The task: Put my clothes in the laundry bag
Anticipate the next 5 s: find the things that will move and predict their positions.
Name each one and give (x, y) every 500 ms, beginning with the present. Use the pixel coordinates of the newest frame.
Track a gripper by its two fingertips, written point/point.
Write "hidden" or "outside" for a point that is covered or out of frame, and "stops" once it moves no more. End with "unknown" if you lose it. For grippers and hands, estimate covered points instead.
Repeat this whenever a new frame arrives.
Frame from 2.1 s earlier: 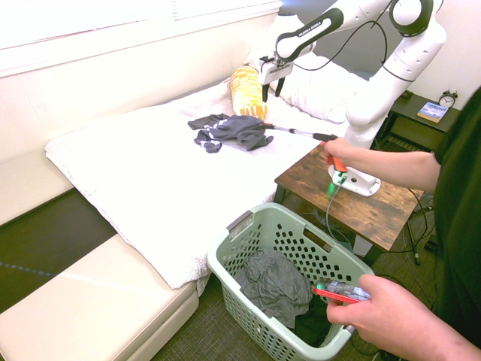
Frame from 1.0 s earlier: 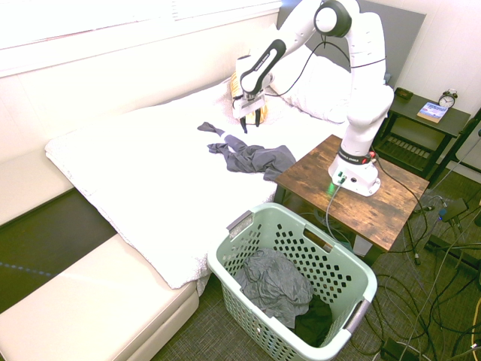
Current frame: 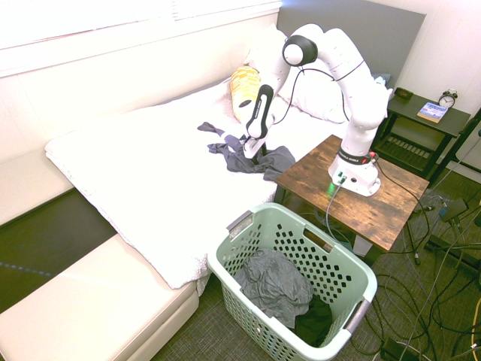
dark gray garment: (253, 156) (253, 156) (253, 156) (253, 155) (254, 154) (256, 160) (260, 177) (263, 194) (267, 218) (275, 228) (277, 232)
robot gripper: (256, 164)/(265, 156) (258, 165)/(265, 158) (259, 164)/(263, 160) (260, 156)/(263, 154) (261, 145)/(263, 143) (263, 144)/(265, 142) (267, 154)/(268, 151) (272, 169)/(271, 166) (283, 206)/(283, 203) (300, 224)/(299, 221) (306, 233)/(304, 229)

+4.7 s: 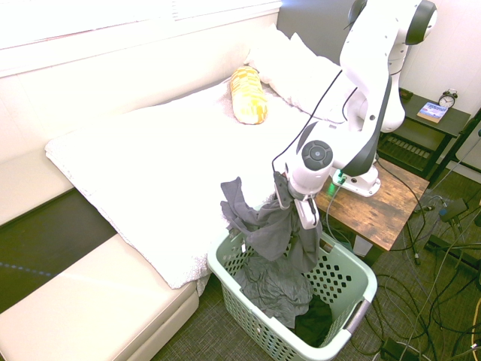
dark gray garment: (277, 231) (277, 235) (271, 269) (271, 269) stops
robot gripper: (303, 229)/(301, 226) (308, 236)/(306, 231) (311, 241)/(303, 225) (283, 231)/(282, 215) (255, 220)/(261, 205) (229, 211)/(242, 197) (233, 211)/(242, 201) (236, 212)/(242, 206) (238, 212)/(241, 209) (231, 208)/(234, 205) (262, 217)/(263, 214)

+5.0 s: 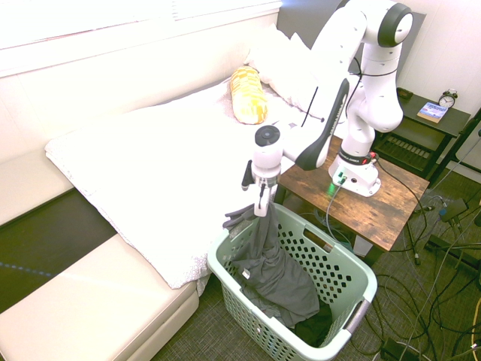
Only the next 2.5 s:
robot gripper: (262, 217)/(263, 214) (276, 223)/(276, 220) (289, 229)/(289, 226) (290, 234)/(288, 223) (275, 224)/(274, 208) (242, 150)/(251, 138)

